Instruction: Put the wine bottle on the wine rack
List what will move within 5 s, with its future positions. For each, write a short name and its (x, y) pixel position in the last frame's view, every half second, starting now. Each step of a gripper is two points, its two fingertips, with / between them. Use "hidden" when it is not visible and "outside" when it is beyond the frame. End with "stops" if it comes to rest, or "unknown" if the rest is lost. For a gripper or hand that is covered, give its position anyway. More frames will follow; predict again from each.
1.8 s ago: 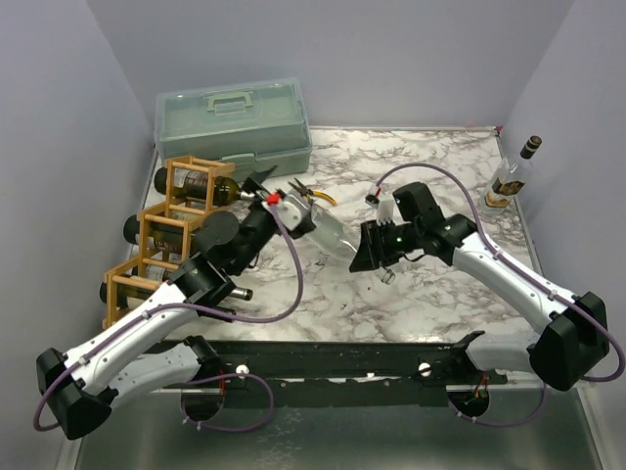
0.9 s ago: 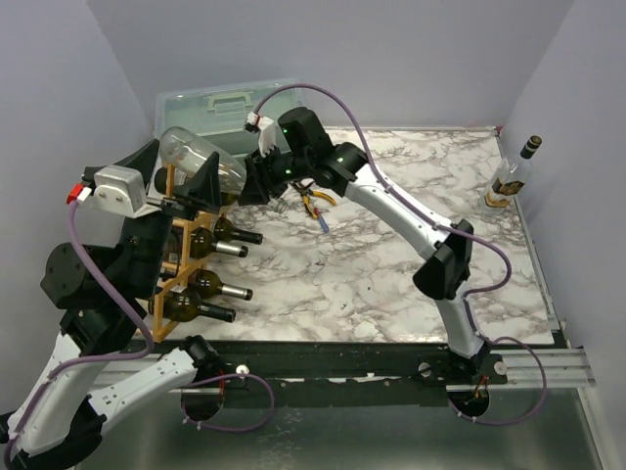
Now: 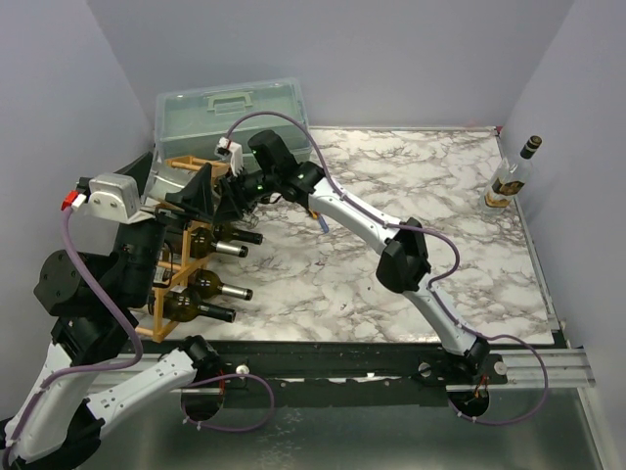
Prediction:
clear labelled bottle with black cap: (510, 178) (510, 178) (510, 178) (510, 178) (510, 178) (510, 178) (510, 178) (510, 178) (509, 177) (494, 179) (440, 195)
robot's left gripper: (154, 152)/(209, 162) (161, 151)/(215, 160) (173, 149)/(226, 158) (206, 145)/(257, 156) (271, 152)/(311, 167) (287, 164)/(323, 183) (296, 167)/(331, 188) (301, 170)/(335, 191) stops
robot's right gripper: (213, 222)/(219, 215) (209, 211)/(219, 198) (224, 188)/(244, 168) (330, 211)/(360, 196) (409, 187)/(445, 190) (470, 148)/(504, 168) (509, 155)/(539, 178) (505, 162)/(535, 182) (500, 166)/(529, 184) (496, 168)/(519, 180) (408, 188)/(432, 188)

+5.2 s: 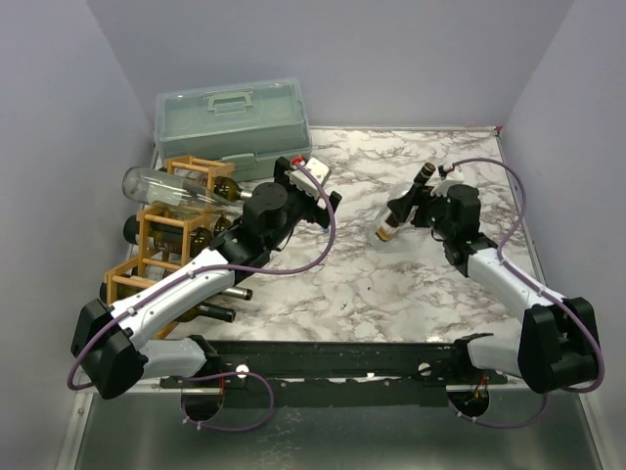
clear labelled bottle with black cap: (401, 208) (382, 214) (364, 219) (357, 223) (351, 227) (344, 232) (341, 243) (337, 254) (334, 253) stops
robot's left gripper: (305, 172)/(338, 194) (326, 188)/(354, 213) (345, 205)/(369, 233) (348, 210)/(365, 230) (352, 208)/(368, 230) (351, 216)/(364, 239) (342, 225)/(353, 249) (333, 240)/(336, 264) (333, 234)/(334, 259) (332, 240)/(330, 264) (332, 239)/(330, 263)
robot's right gripper: (392, 202)/(412, 204) (378, 199)/(389, 215) (370, 200)/(379, 215) (355, 203)/(365, 217) (360, 203)/(370, 215) (367, 197)/(384, 211) (394, 178)/(422, 191) (376, 221)/(406, 214) (362, 264)/(380, 255) (356, 277)/(371, 268) (355, 282)/(367, 275)

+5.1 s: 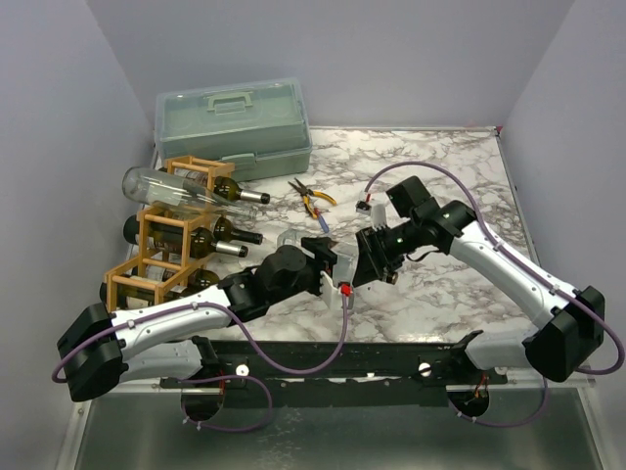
clear labelled bottle with black cap: (330, 255) (329, 253) (335, 234) (303, 219) (267, 203) (231, 203) (203, 225) (174, 247) (167, 256) stops
robot's left gripper: (331, 240)/(329, 264) (328, 239)/(327, 263) (336, 225)/(338, 260) (314, 185)/(338, 223) (240, 138)/(288, 167) (207, 147)/(254, 174) (186, 153)/(234, 180) (183, 159)/(231, 185) (175, 162)/(223, 187) (173, 162)/(220, 187) (169, 163)/(216, 185)
robot's right gripper: (354, 283)/(365, 278) (358, 282)/(364, 278) (360, 269)/(367, 266) (356, 265)/(363, 262) (322, 236)/(327, 231) (244, 244)/(248, 237) (198, 260)/(202, 254) (198, 268)/(202, 262) (200, 272)/(203, 268) (199, 276)/(205, 270) (197, 268)/(207, 255)

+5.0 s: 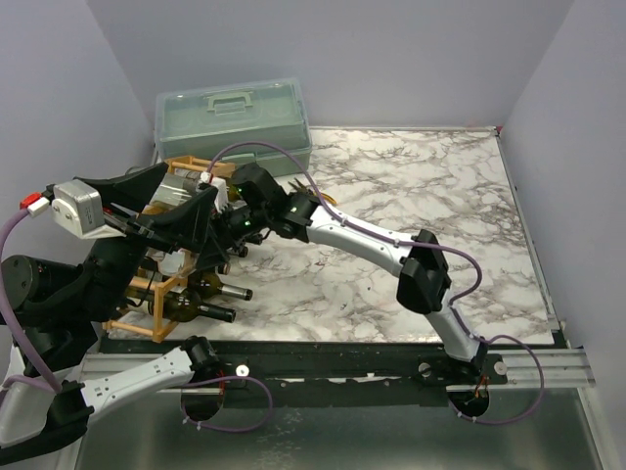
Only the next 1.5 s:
robot's left gripper: (169, 163)/(216, 185) (164, 162)/(211, 183) (148, 160)/(197, 174) (128, 157)/(180, 165)
robot's right gripper: (196, 269)/(207, 255) (237, 242)/(256, 218) (343, 205)/(373, 178) (396, 190)/(433, 171)

